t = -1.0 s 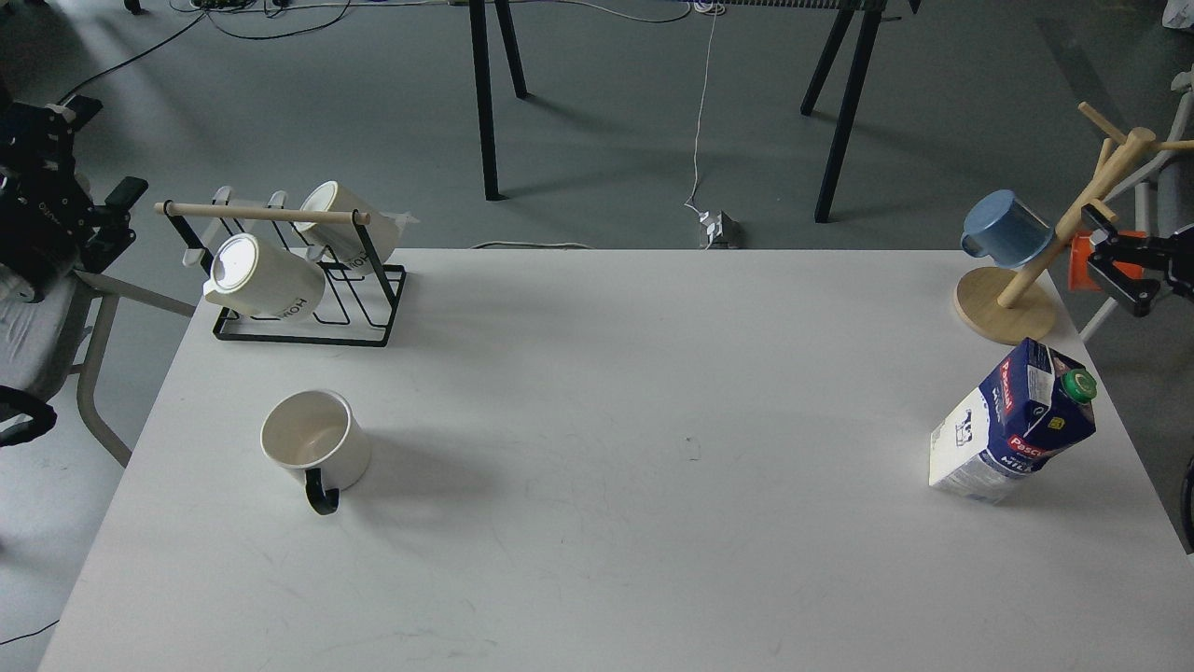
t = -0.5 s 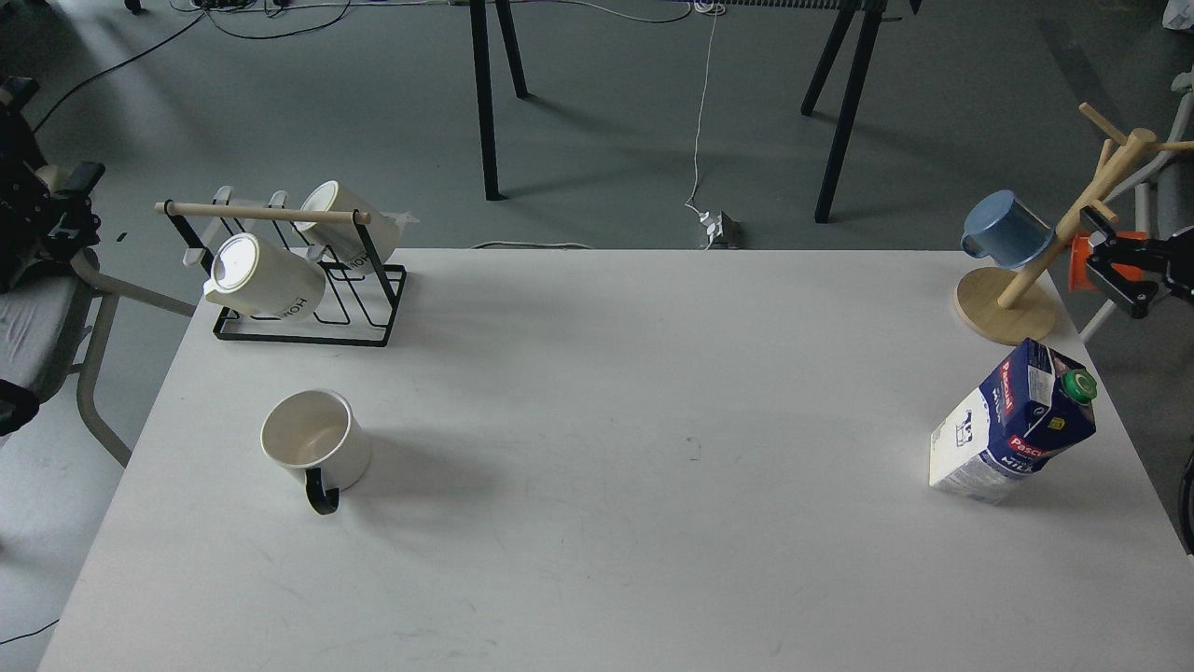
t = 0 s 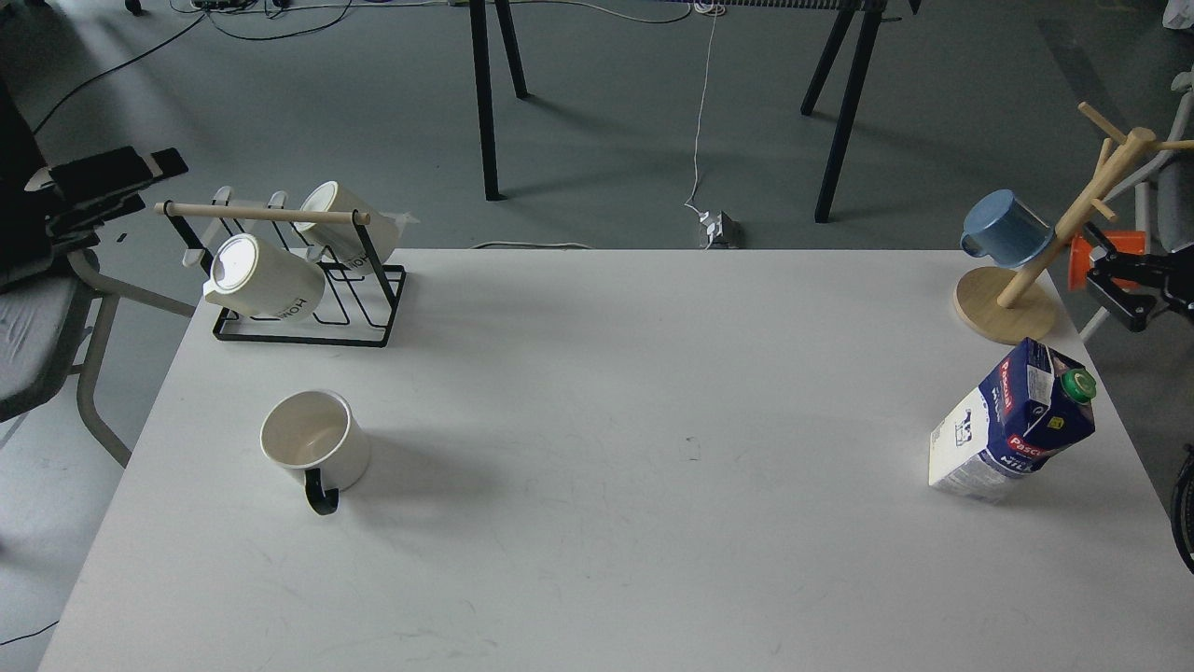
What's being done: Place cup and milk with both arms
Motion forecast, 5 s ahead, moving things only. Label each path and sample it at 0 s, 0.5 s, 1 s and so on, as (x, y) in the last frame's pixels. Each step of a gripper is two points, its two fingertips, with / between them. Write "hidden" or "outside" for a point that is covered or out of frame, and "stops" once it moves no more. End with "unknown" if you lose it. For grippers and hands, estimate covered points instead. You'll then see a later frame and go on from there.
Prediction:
white mug with black handle: (317, 444) (317, 444) (317, 444) (317, 444) (318, 444) (345, 430) (481, 402) (551, 428) (590, 468) (604, 484) (604, 483)
robot's left gripper: (167, 159)/(125, 195) (282, 406)/(223, 386) (298, 421)/(240, 406) (307, 410)/(260, 397) (298, 415)/(291, 413) (303, 398)/(300, 397) (443, 361)/(441, 360) (597, 409)/(593, 406) (590, 433)/(584, 427) (603, 440)/(563, 412) (478, 171)/(469, 213)
robot's right gripper: outside/(1092, 227) outside/(1093, 243) outside/(1093, 249) (1192, 209)/(1092, 256) outside/(1095, 261) outside/(1095, 261) outside/(1123, 256) outside/(1180, 245) outside/(1176, 251) outside/(1171, 257) outside

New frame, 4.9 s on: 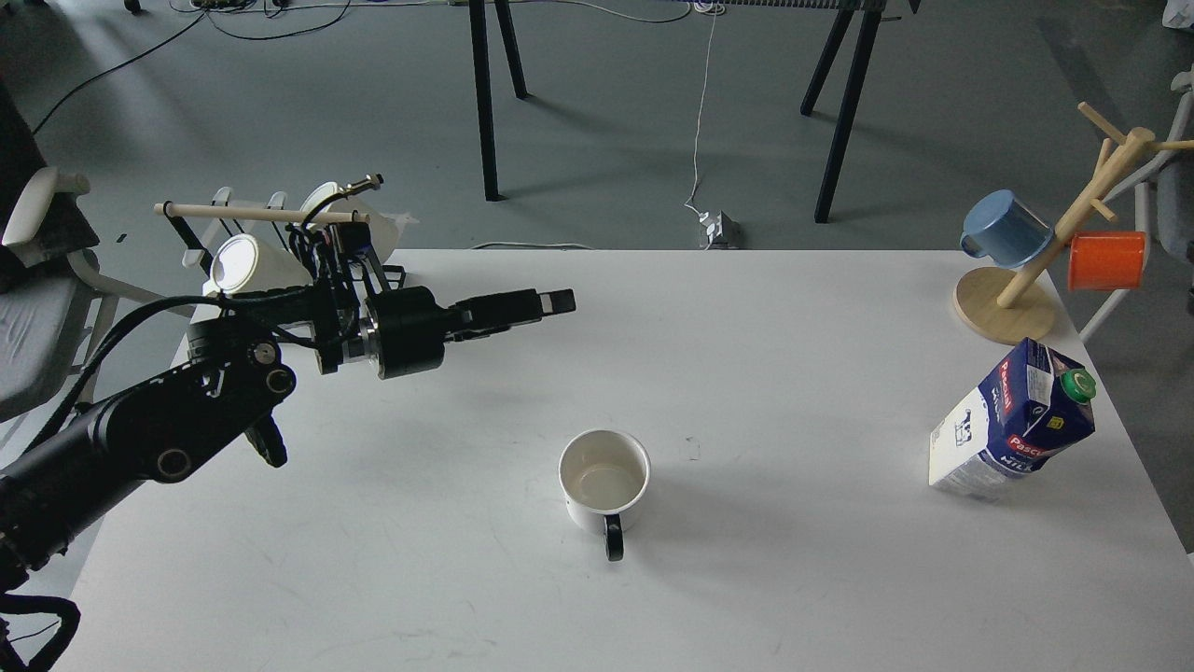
blue and white milk carton: (1007, 422) (1007, 422) (1007, 422) (1007, 422) (1007, 422) (977, 412) (896, 386) (770, 406) (739, 437) (721, 462) (726, 463)
robot's left gripper: (536, 243)/(511, 267) (337, 115)/(351, 174) (360, 137)/(372, 194) (362, 171)/(371, 226) (361, 188)/(370, 242) (360, 199)/(368, 253) (363, 216)/(368, 269) (371, 223)/(375, 276) stops
robot's right gripper: outside outside (1114, 544)/(1033, 559) (1056, 449)/(978, 467) (1041, 422)/(964, 435) (1006, 409)/(979, 413) (965, 389)/(948, 393) (775, 389)/(759, 398) (725, 440)/(707, 452) (729, 444)/(693, 468) (757, 462)/(692, 507)

